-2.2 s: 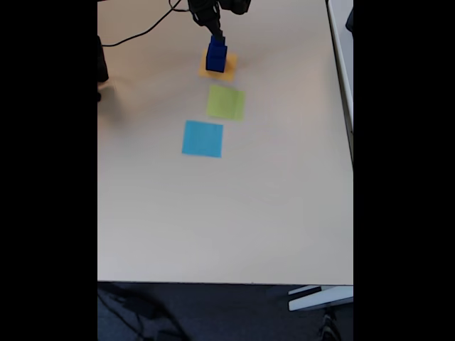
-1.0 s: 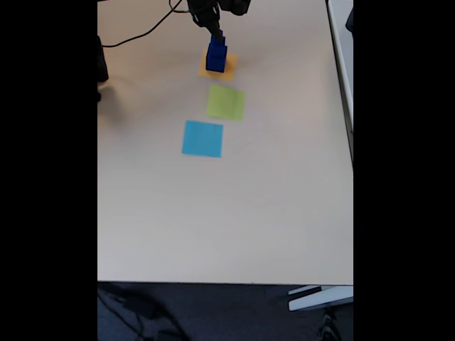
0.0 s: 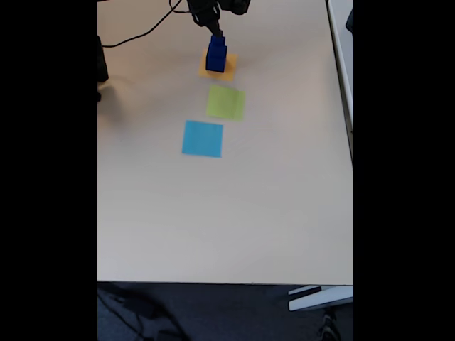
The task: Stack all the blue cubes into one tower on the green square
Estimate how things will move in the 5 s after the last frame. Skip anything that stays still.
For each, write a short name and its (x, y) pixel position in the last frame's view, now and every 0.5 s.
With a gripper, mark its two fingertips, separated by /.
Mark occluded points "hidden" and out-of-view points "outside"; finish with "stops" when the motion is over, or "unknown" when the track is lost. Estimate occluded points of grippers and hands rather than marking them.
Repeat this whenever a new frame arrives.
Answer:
gripper: (221, 30)/(222, 36) (220, 31)/(221, 34) (221, 34)/(221, 35) (221, 35)/(222, 36) (214, 65)/(214, 66) (209, 95)/(209, 97) (208, 107)/(208, 109) (203, 117)/(203, 119) (202, 127)/(201, 129) (202, 130)/(201, 132) (201, 132)/(201, 133)

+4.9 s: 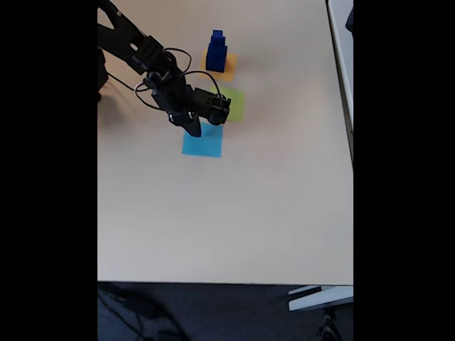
gripper: (201, 131)/(201, 133) (201, 132)/(201, 133) (201, 132)/(200, 134) (201, 132)/(200, 135) (201, 133)/(201, 137) (215, 122)/(215, 128) (233, 62)/(234, 69) (231, 32)/(231, 39) (226, 26)/(225, 34) (224, 18)/(223, 29) (225, 20)/(221, 39)

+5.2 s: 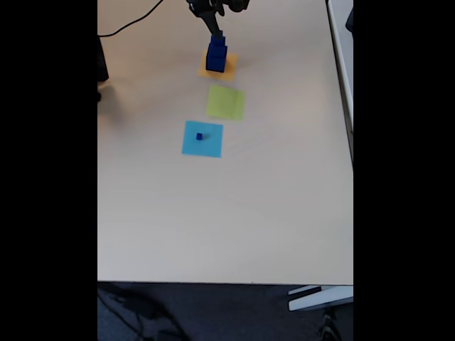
gripper: (226, 19)/(223, 39) (224, 23)/(222, 42) (223, 22)/(222, 42) (223, 28)/(222, 47) (222, 31)/(222, 49) (221, 33)/(220, 48) (221, 35)/(220, 46) (220, 37)/(220, 48) (221, 37)/(220, 49) (222, 33)/(222, 45) (221, 32)/(221, 42)

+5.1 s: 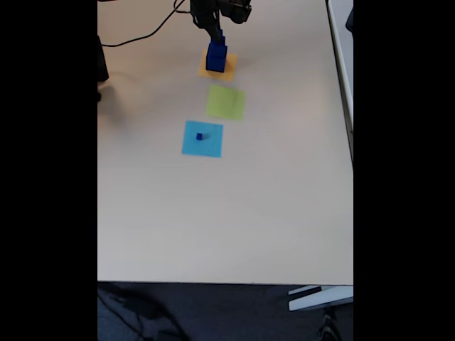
small blue cube: (218, 36) (218, 34) (228, 45) (233, 71) (234, 87) (231, 94) (227, 96) stops
gripper: (221, 32)/(221, 41) (222, 31)/(222, 37) (231, 41)/(232, 47) (237, 68)/(237, 73) (237, 83)/(238, 88) (234, 91)/(235, 96) (230, 93)/(231, 98) (228, 94)/(228, 100) (230, 94)/(230, 104) (254, 61)/(257, 75) (251, 47)/(254, 62)

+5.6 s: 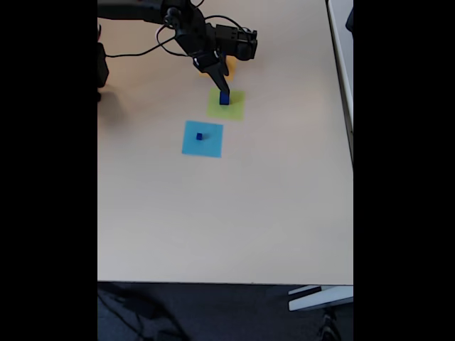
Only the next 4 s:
gripper: (230, 78)/(230, 94) (214, 103)/(214, 116) (207, 115)/(207, 129) (199, 128)/(199, 142) (200, 133)/(199, 146) (204, 131)/(203, 144) (202, 131)/(202, 144) (203, 129)/(202, 140) (203, 129)/(203, 136)

